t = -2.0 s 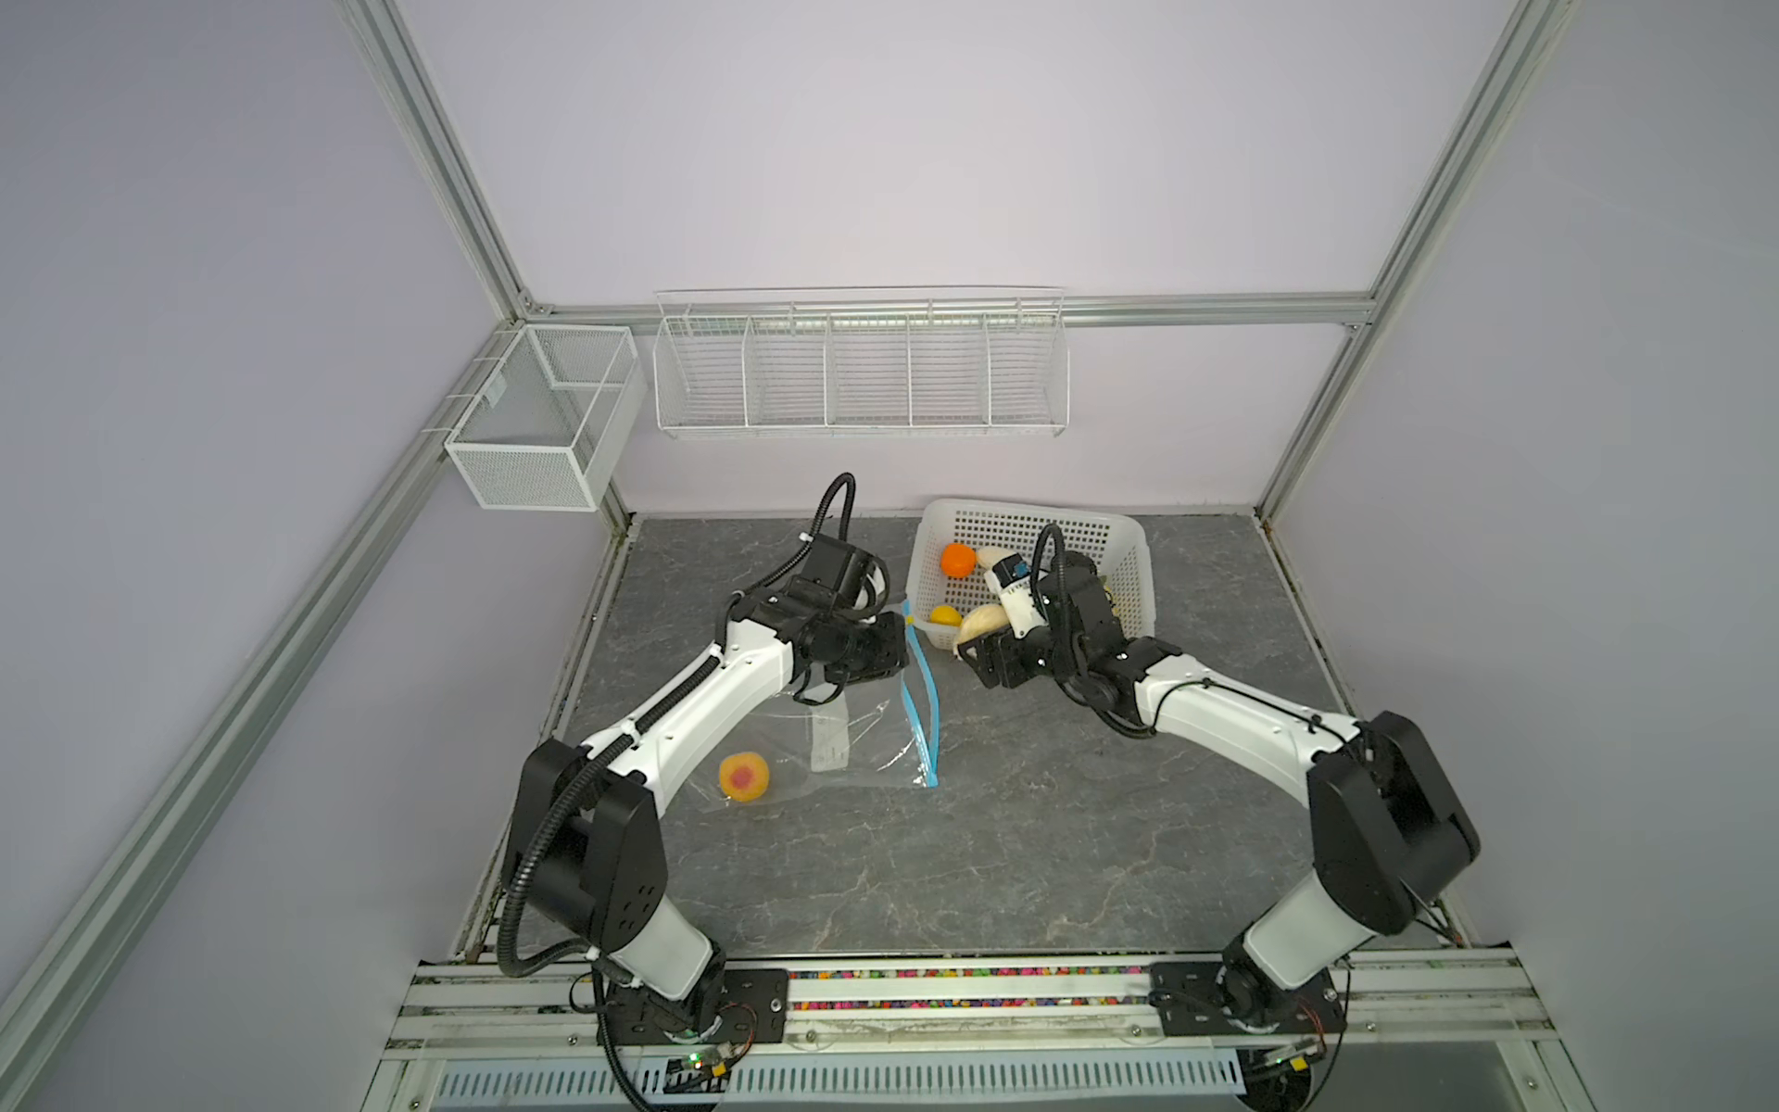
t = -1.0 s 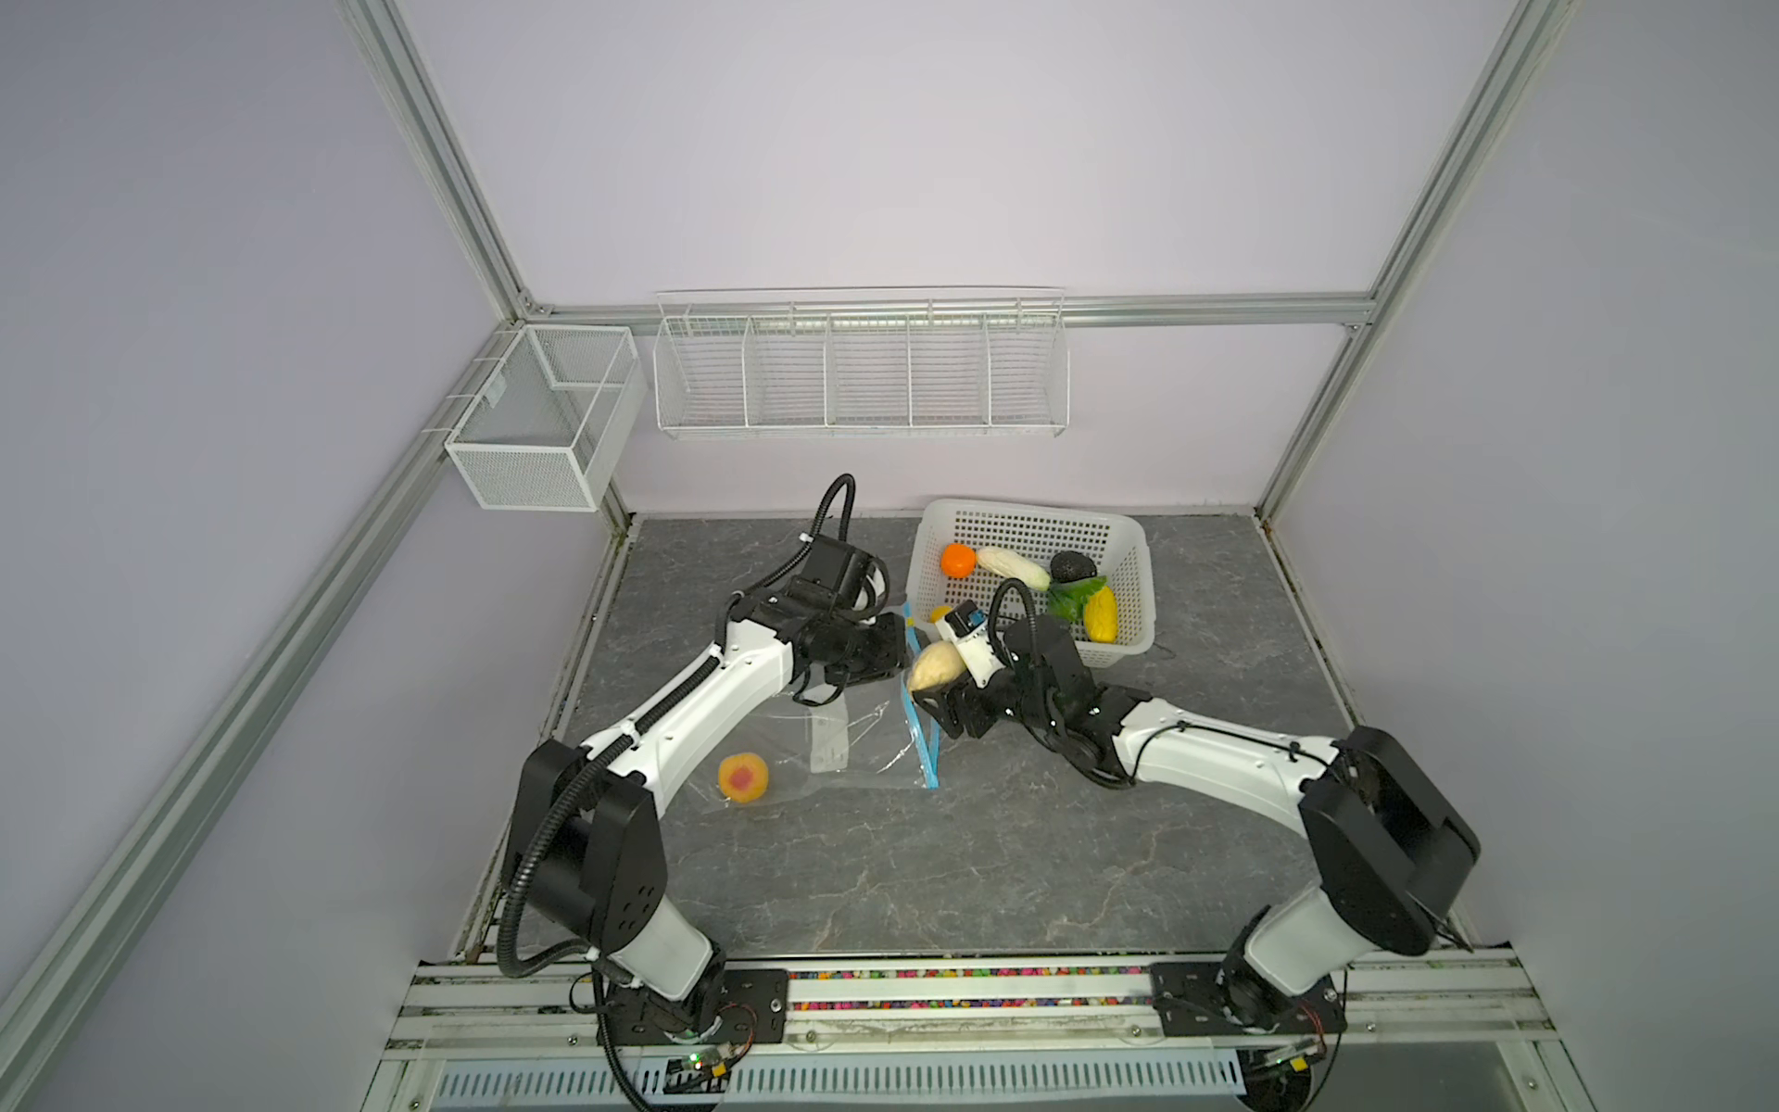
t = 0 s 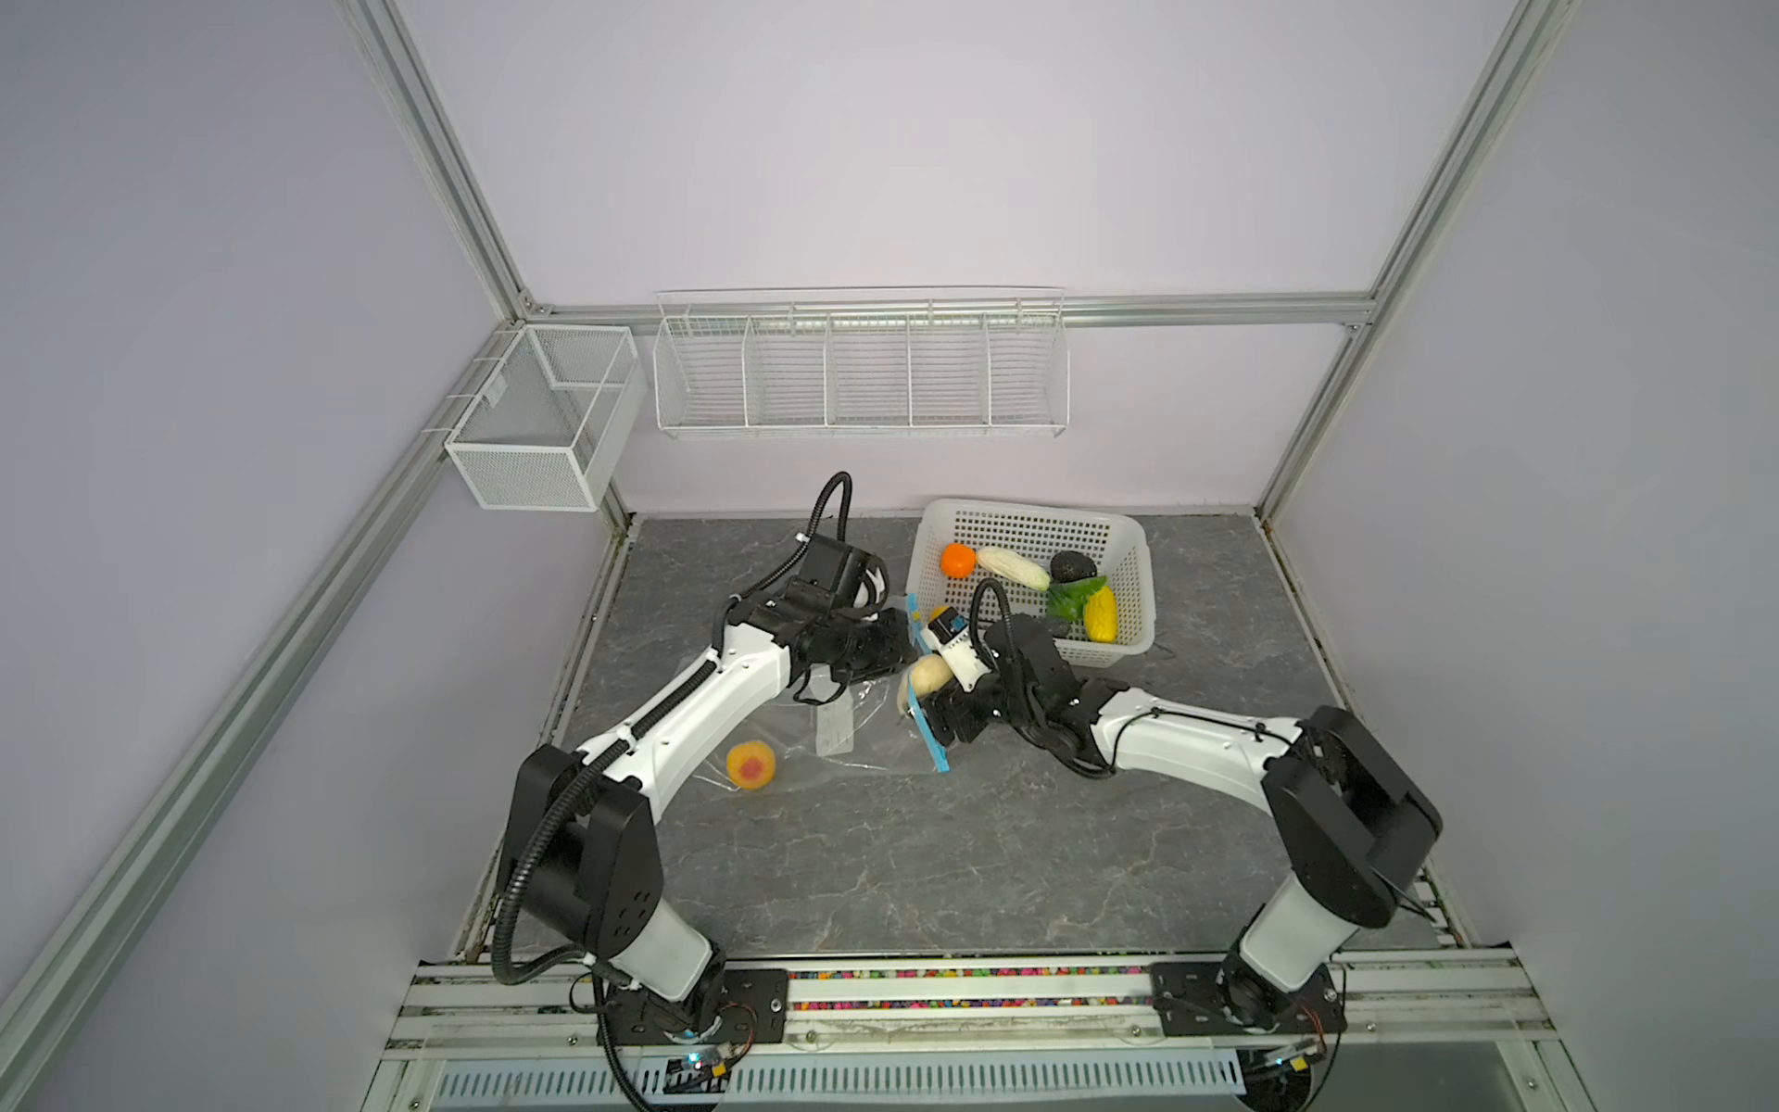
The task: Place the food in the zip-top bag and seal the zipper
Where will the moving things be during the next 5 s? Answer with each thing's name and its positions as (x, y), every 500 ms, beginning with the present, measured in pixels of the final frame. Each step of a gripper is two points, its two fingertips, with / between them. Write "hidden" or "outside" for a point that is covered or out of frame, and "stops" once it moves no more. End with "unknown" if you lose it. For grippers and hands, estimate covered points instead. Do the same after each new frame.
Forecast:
beige round potato: (931, 676) (887, 717) (867, 726) (856, 730) (855, 725) (841, 723) (814, 727) stops
robot's left gripper: (913, 658)/(915, 658) (913, 660)/(914, 660) (912, 661)/(914, 661) (912, 661)/(914, 660) (902, 650)/(904, 649) (889, 642)/(891, 642) stops
robot's right gripper: (906, 709)/(942, 677) (899, 713)/(940, 676) (899, 713)/(941, 677) (930, 681)/(971, 681) (920, 691)/(945, 694) (905, 670)/(911, 671) (891, 649)/(896, 650) (897, 638)/(911, 639) (941, 591)/(962, 592) (933, 595)/(954, 592) (931, 628)/(952, 623)

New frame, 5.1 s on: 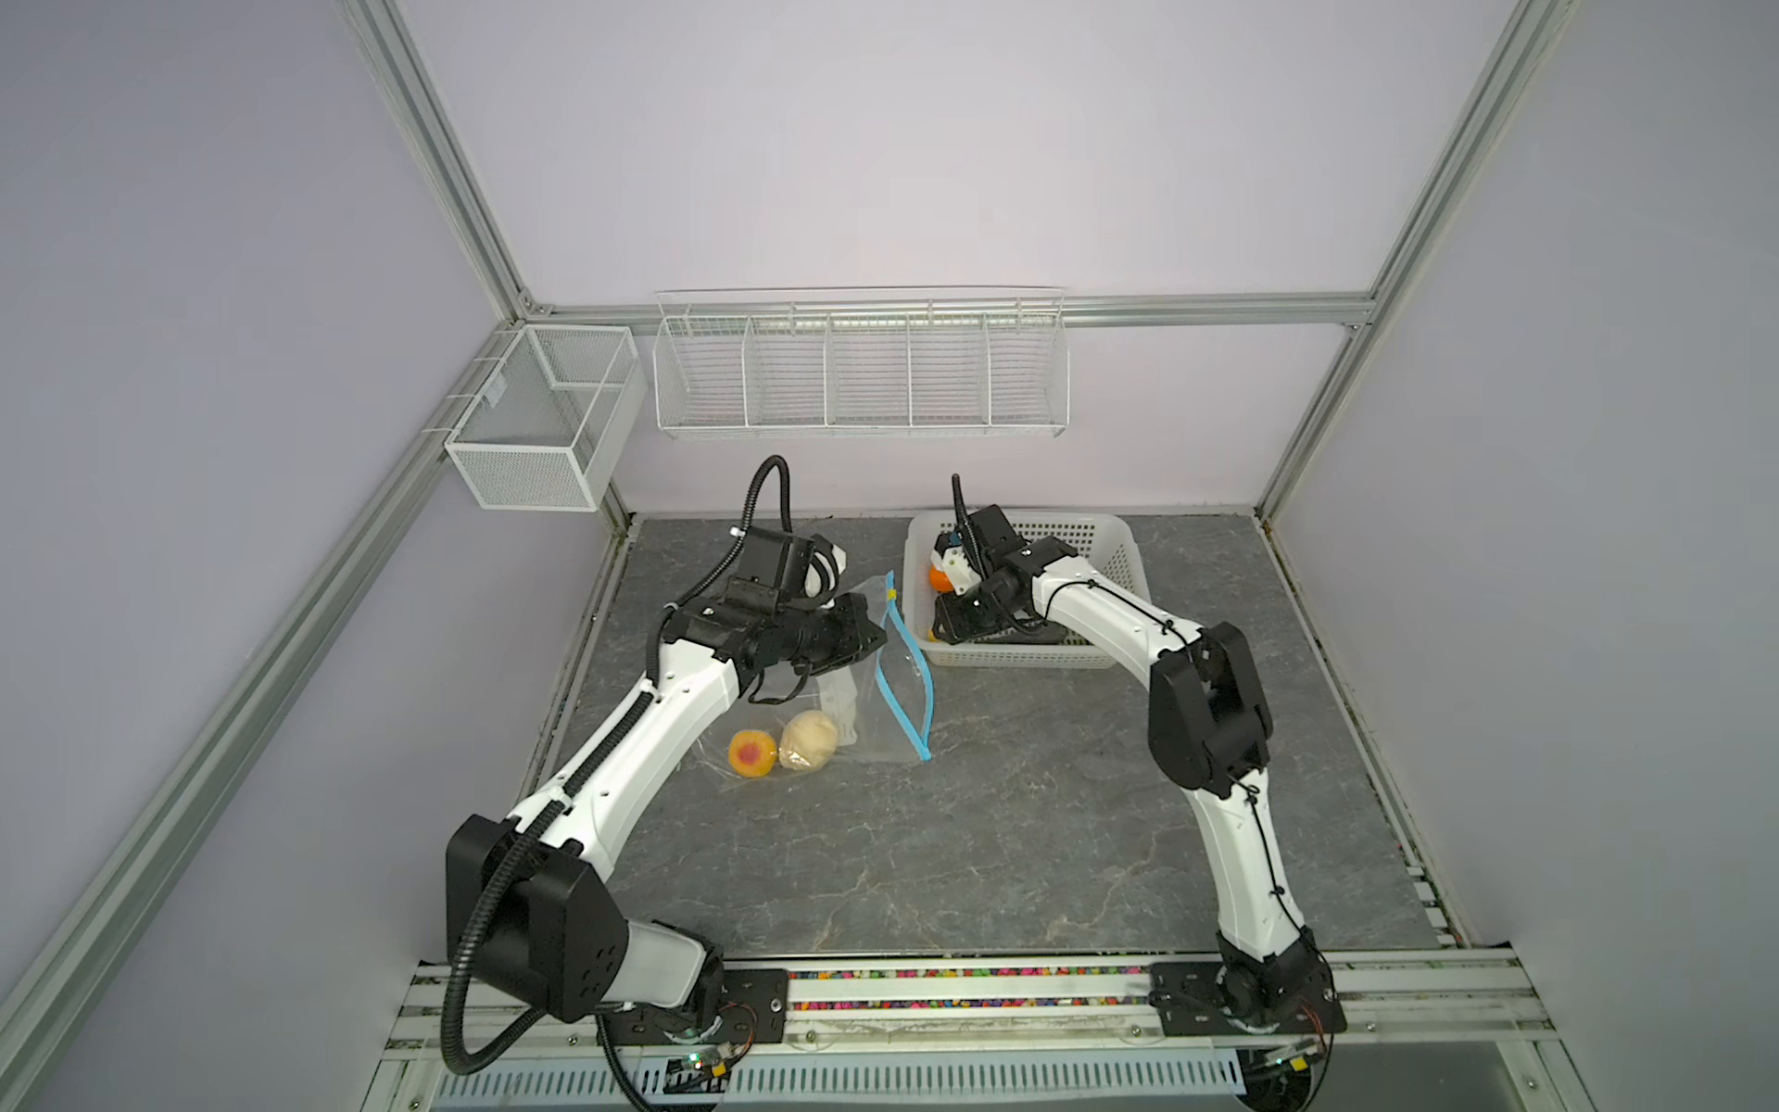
orange: (945, 575) (938, 588) (936, 600) (934, 613) (934, 621) stops
small yellow lemon: (942, 631) (944, 646) (948, 661) (953, 679) stops
long dark eggplant: (1031, 634) (1022, 644) (1025, 654) (1033, 666) stops
robot's right gripper: (935, 634)/(957, 628) (942, 654)/(964, 648) (997, 639)/(1023, 633) (1021, 671)/(1052, 661) (1011, 649)/(1036, 627) (1007, 630)/(1018, 596) (1007, 629)/(1014, 596) (1006, 631)/(1011, 602) stops

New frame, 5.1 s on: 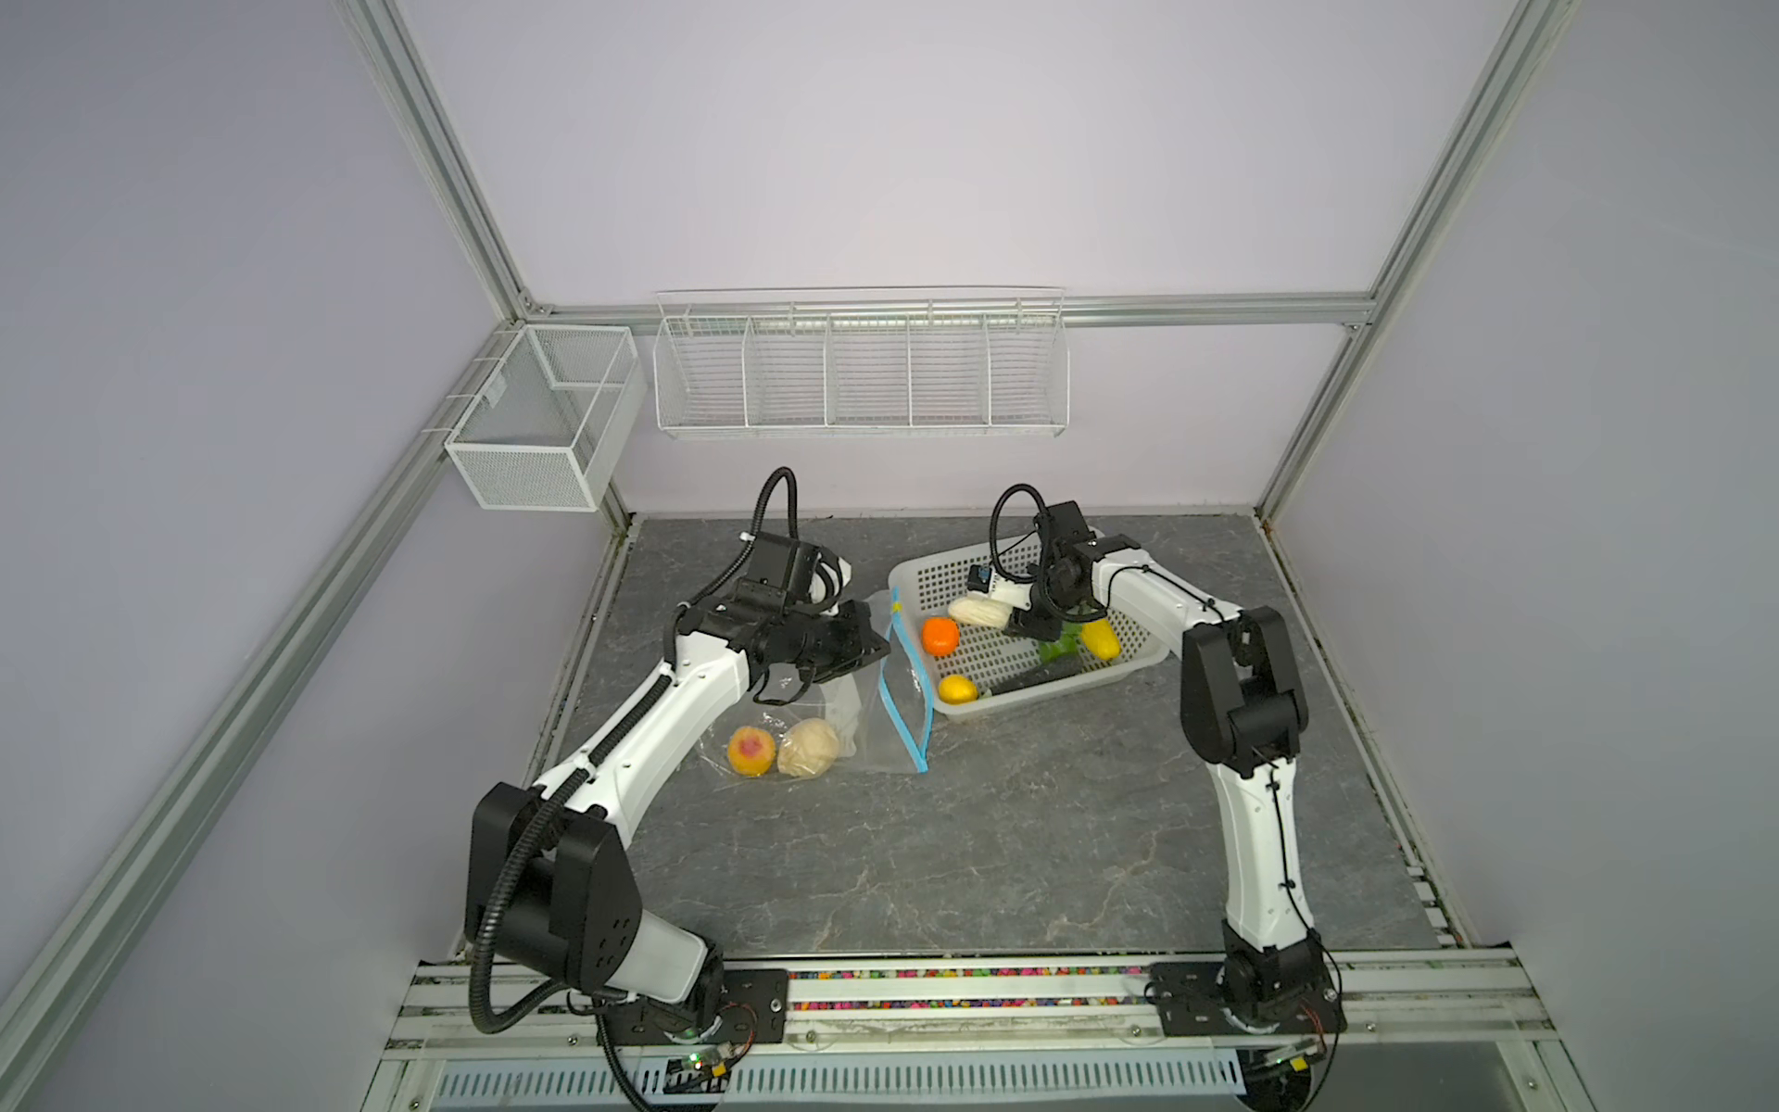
white radish with green leaves: (1009, 623) (1022, 609) (1014, 633) (990, 661) (963, 668) (943, 677) (925, 686) (909, 699) stops
robot's right gripper: (1008, 634)/(1012, 610) (1025, 617)/(1030, 590) (1016, 643)/(1018, 612) (995, 672)/(992, 639) (960, 672)/(956, 640) (940, 682)/(934, 651) (926, 694)/(919, 664) (920, 704)/(909, 664) (902, 714)/(898, 671) (915, 633)/(934, 610) (959, 649)/(975, 642)

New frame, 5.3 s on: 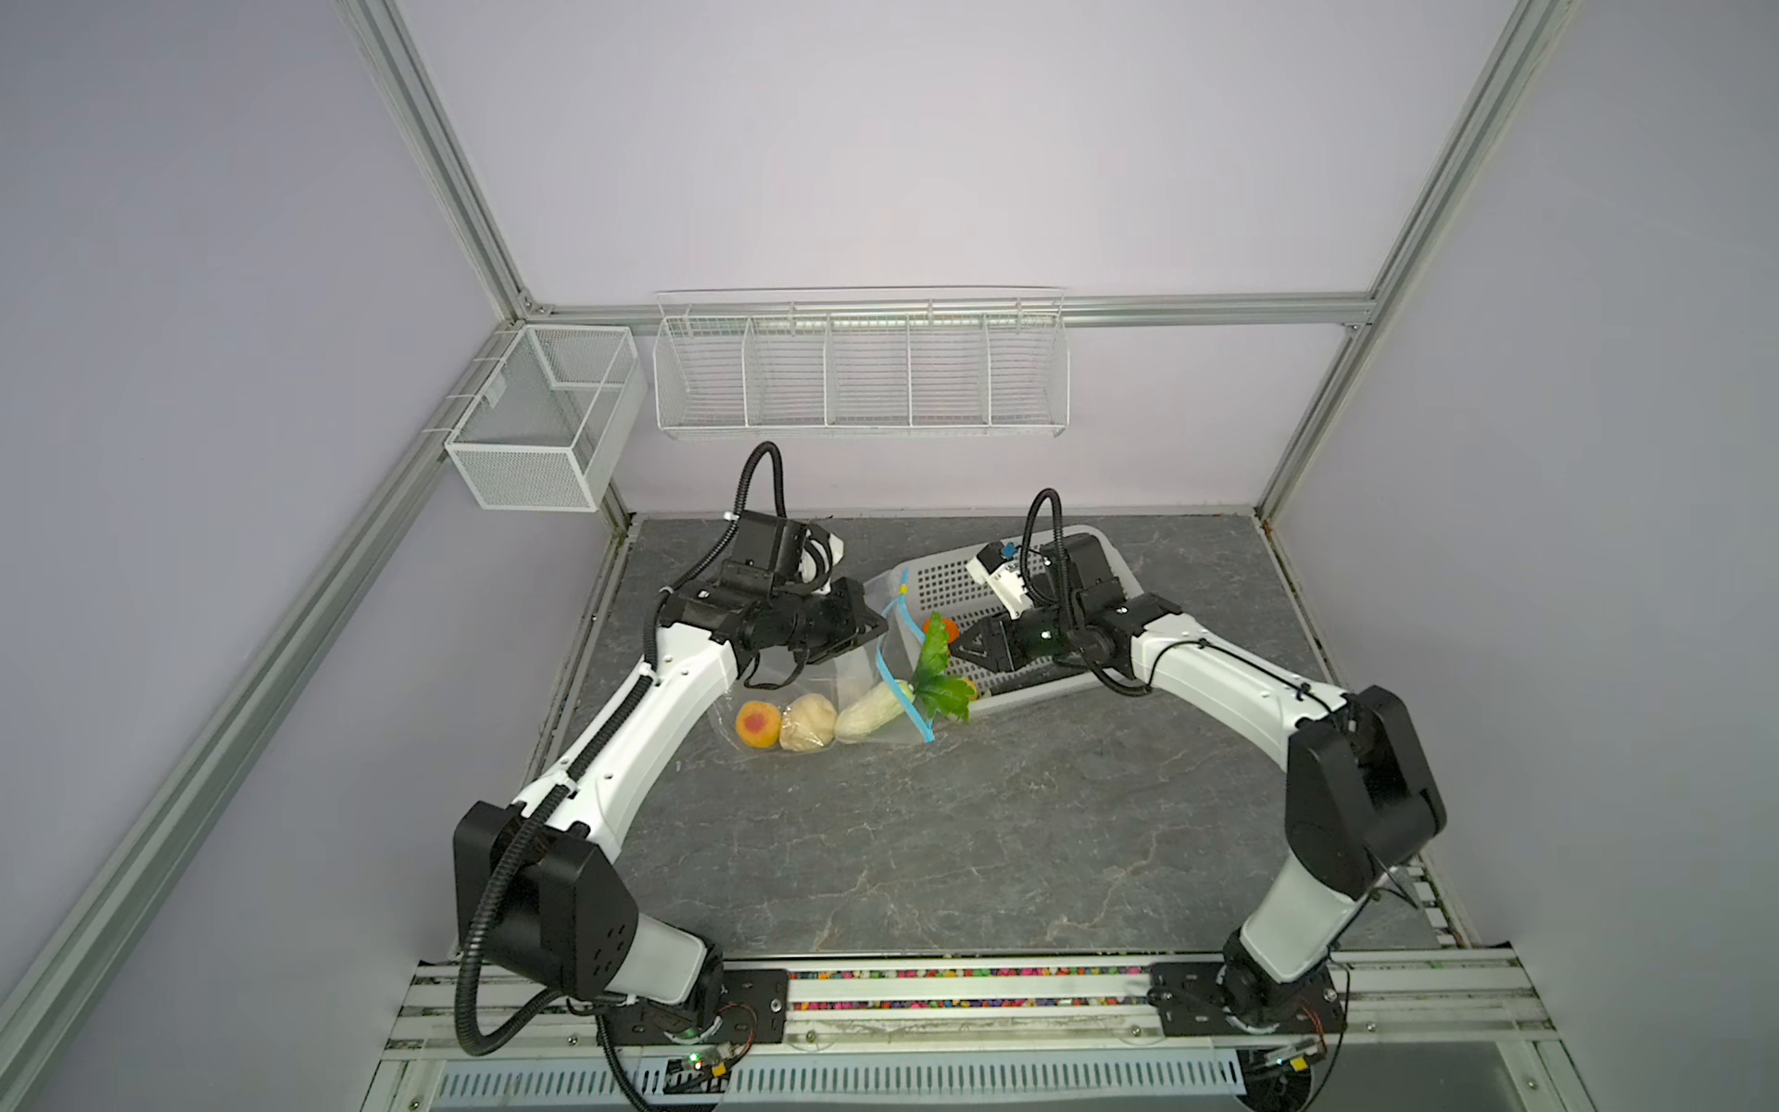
clear zip-top bag with blue zipper: (828, 676) (828, 676) (828, 676) (828, 676) (828, 676) (829, 675) (832, 670) (835, 659) (839, 647) (833, 642) (828, 628)
yellow-red peach: (759, 723) (759, 723) (759, 723) (759, 723) (759, 723) (761, 723) (770, 725) (784, 721) (798, 718) (794, 713) (803, 689)
beige round potato: (806, 723) (806, 723) (806, 723) (806, 723) (806, 723) (808, 723) (819, 721) (827, 714) (835, 708) (833, 708) (840, 692)
white radish with green leaves: (901, 698) (901, 700) (901, 698) (901, 698) (901, 697) (901, 694) (902, 689) (892, 676) (883, 662) (870, 660) (842, 637)
robot's left gripper: (883, 628)/(885, 627) (881, 629)/(883, 629) (881, 631)/(883, 630) (880, 629)/(882, 628) (879, 628)/(881, 627) (877, 626)/(879, 625) (870, 623)/(872, 622) (854, 605)/(856, 604) (840, 587)/(842, 586) (818, 580)/(820, 579) (768, 568)/(770, 567)
robot's right gripper: (950, 651)/(962, 645) (934, 666)/(945, 662) (945, 665)/(955, 661) (936, 669)/(945, 665) (926, 668)/(933, 665) (925, 664)/(927, 663) (920, 656)/(922, 655) (906, 634)/(908, 633) (895, 610)/(897, 609) (898, 608)/(900, 607) (876, 584)/(878, 583)

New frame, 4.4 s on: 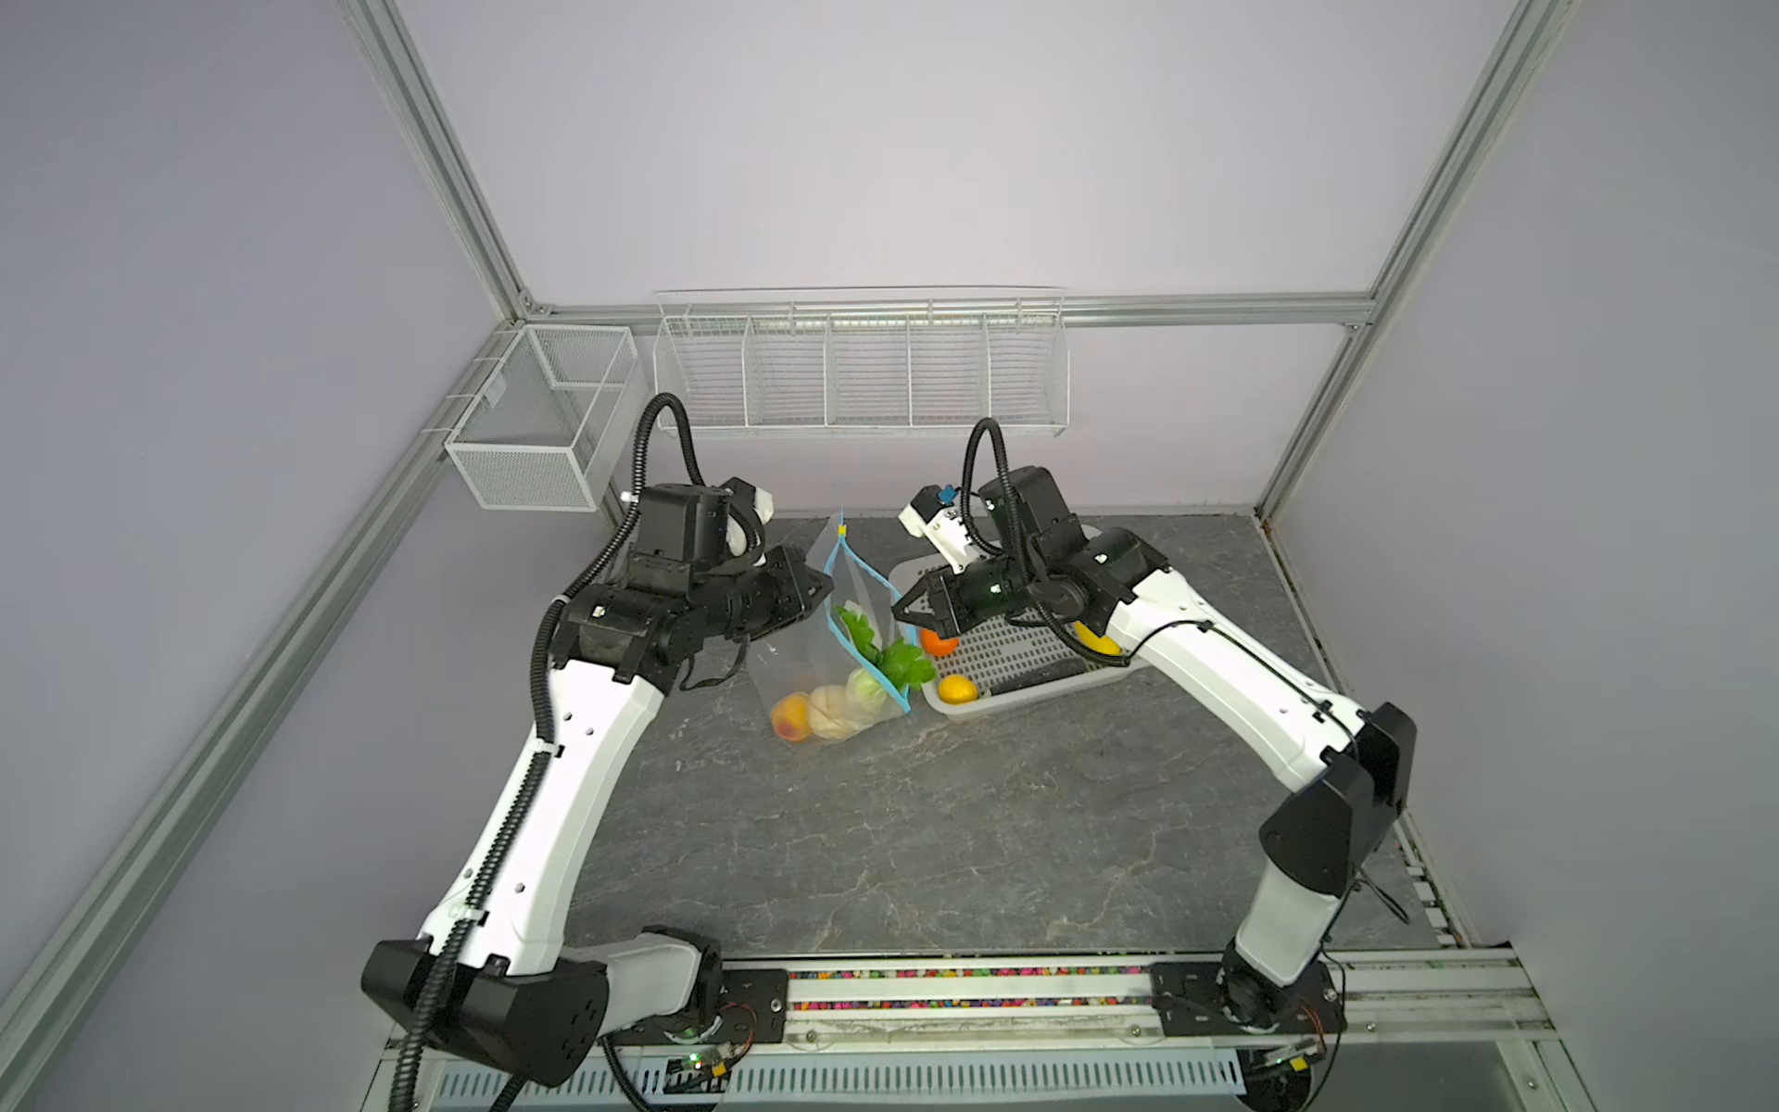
clear zip-top bag with blue zipper: (834, 645) (829, 631) (791, 637) (761, 675) (781, 684) stops
yellow-red peach: (792, 717) (802, 694) (763, 709) (704, 741) stops
beige round potato: (831, 712) (838, 695) (797, 714) (749, 744) stops
white radish with green leaves: (876, 664) (848, 641) (787, 666) (764, 699) (806, 698) stops
robot's left gripper: (827, 586)/(829, 585) (783, 563)/(786, 562) (736, 589)/(738, 587) (722, 598)/(724, 597) (808, 607)/(810, 606) (825, 619)/(827, 617) (834, 620)/(836, 619) stops
robot's right gripper: (895, 614)/(897, 613) (884, 586)/(886, 585) (836, 598)/(839, 597) (834, 643)/(835, 642) (868, 668)/(872, 668) (913, 626)/(941, 620) (925, 630)/(958, 618) (918, 630)/(957, 616) (923, 637)/(957, 625) (927, 637)/(957, 627) (931, 623)/(960, 614)

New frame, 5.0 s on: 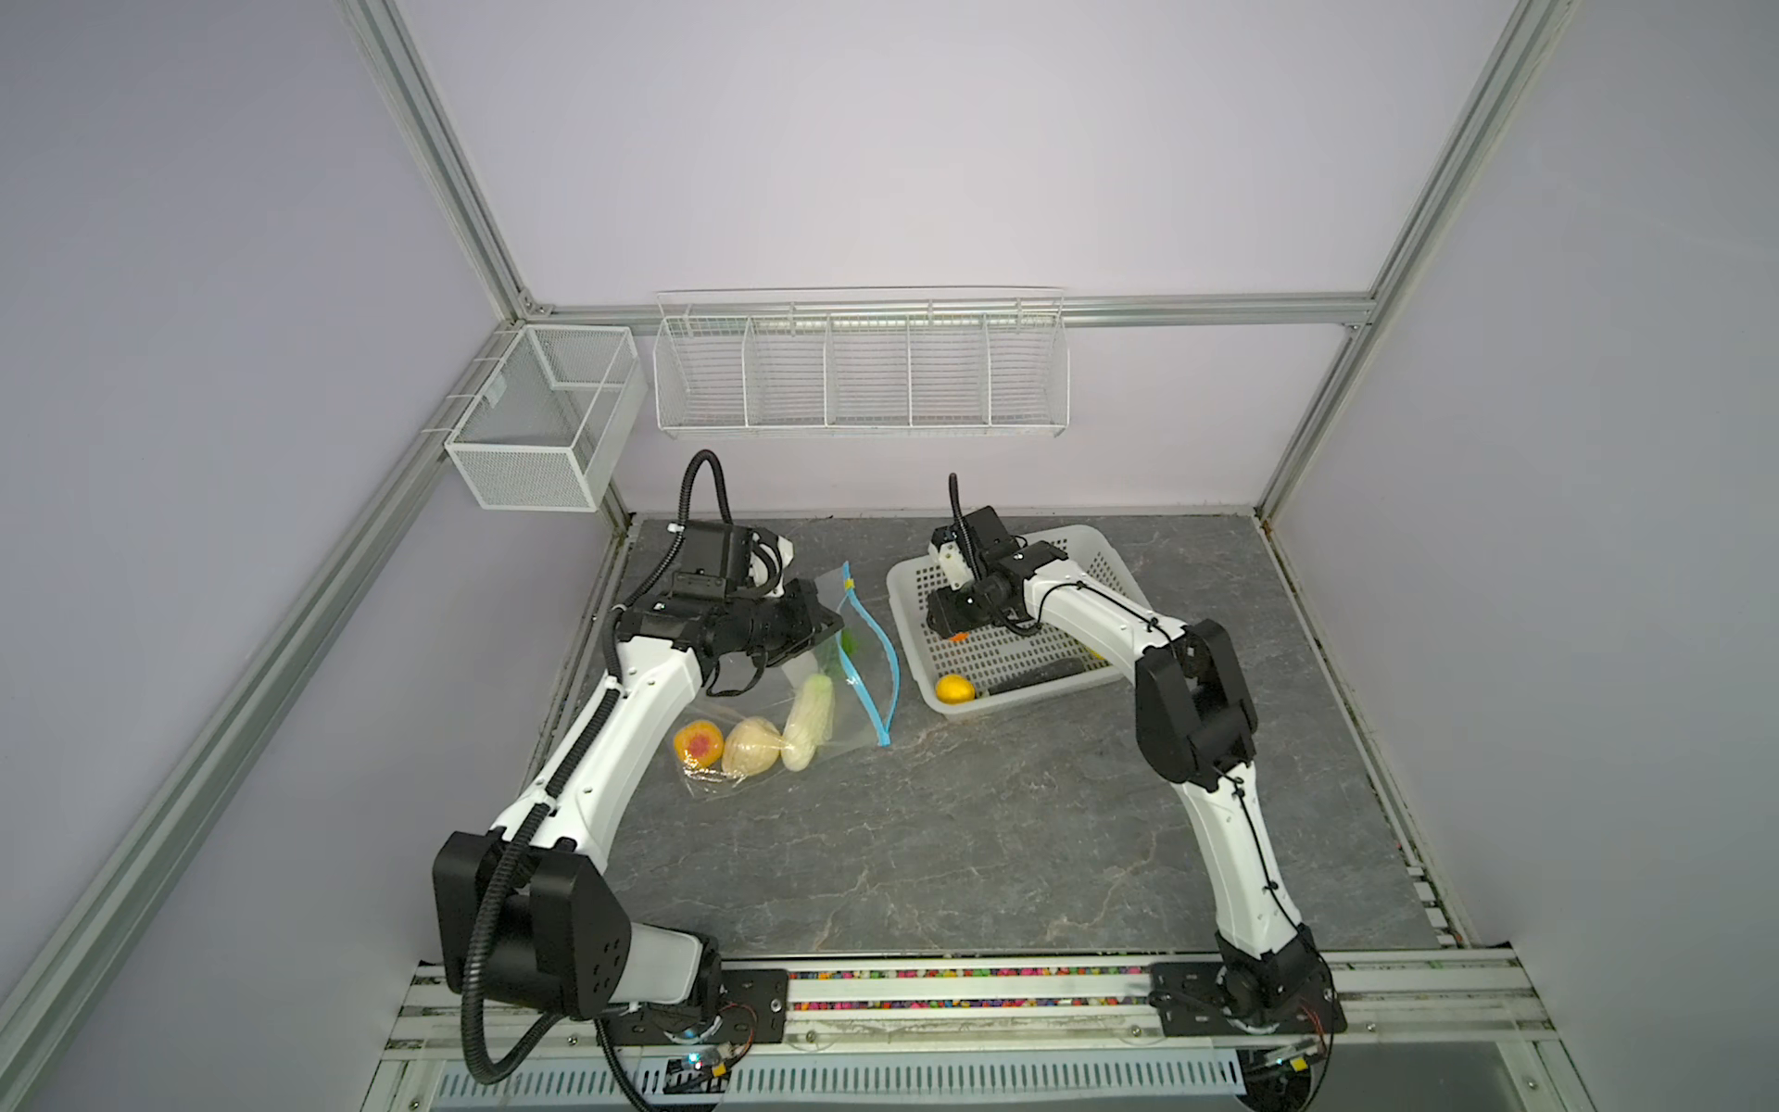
orange: (953, 623) (953, 611) (933, 616) (901, 634) (883, 649) (853, 690) (837, 714) stops
robot's right gripper: (931, 623)/(960, 614) (932, 624)/(962, 615) (928, 600)/(957, 590) (871, 634)/(896, 620) (859, 655)/(883, 642) (855, 662)/(884, 647) (863, 656)/(893, 641) (931, 616)/(968, 607) (997, 589)/(1036, 576) (1018, 592)/(1062, 572) (1013, 592)/(1057, 573)

